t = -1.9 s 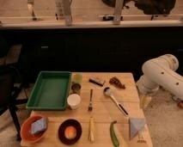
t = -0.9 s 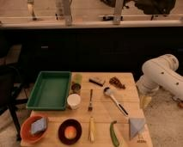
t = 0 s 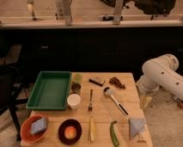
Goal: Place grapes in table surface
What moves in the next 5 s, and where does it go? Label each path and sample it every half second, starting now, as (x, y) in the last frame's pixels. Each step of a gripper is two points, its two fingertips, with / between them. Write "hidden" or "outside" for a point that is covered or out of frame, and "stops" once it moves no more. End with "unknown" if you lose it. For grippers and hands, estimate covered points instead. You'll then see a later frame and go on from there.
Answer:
robot's right gripper: (142, 106)/(136, 85) (137, 102)/(135, 82) (131, 98)/(130, 80) (127, 96)/(127, 78) (126, 95)/(126, 77) (127, 95)/(127, 78) (126, 93)/(128, 77) (127, 93)/(128, 78) (125, 93)/(126, 78) (123, 91)/(124, 77) (122, 91)/(124, 77)

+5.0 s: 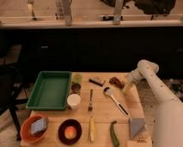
bunch of red grapes: (117, 83) (117, 83) (117, 83) (117, 83) (117, 83) (116, 82) (116, 81) (116, 81) (116, 81) (115, 80) (113, 79)
robot's right gripper: (122, 91)/(124, 77) (121, 90)/(123, 76) (121, 89)/(122, 76) (122, 90)/(124, 77) (120, 90)/(123, 77) (120, 89)/(122, 79) (121, 85)/(121, 83) (121, 85)/(121, 83) (120, 82)/(120, 80) (118, 80)/(119, 77) (116, 78)/(116, 75)

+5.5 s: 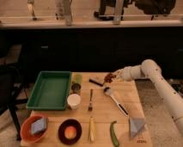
bunch of red grapes: (110, 78) (108, 81) (107, 85) (106, 87) (105, 90) (103, 94) (103, 98) (104, 102) (104, 104) (105, 105) (105, 106)
robot's right gripper: (112, 77)/(112, 75) (110, 81)/(110, 78) (110, 85)/(110, 82) (110, 85)/(109, 82) (108, 88)/(108, 85) (106, 93)/(105, 89) (107, 97)/(106, 94) (107, 102)/(106, 98) (106, 103)/(106, 100) (108, 106)/(107, 103) (109, 109)/(107, 103)

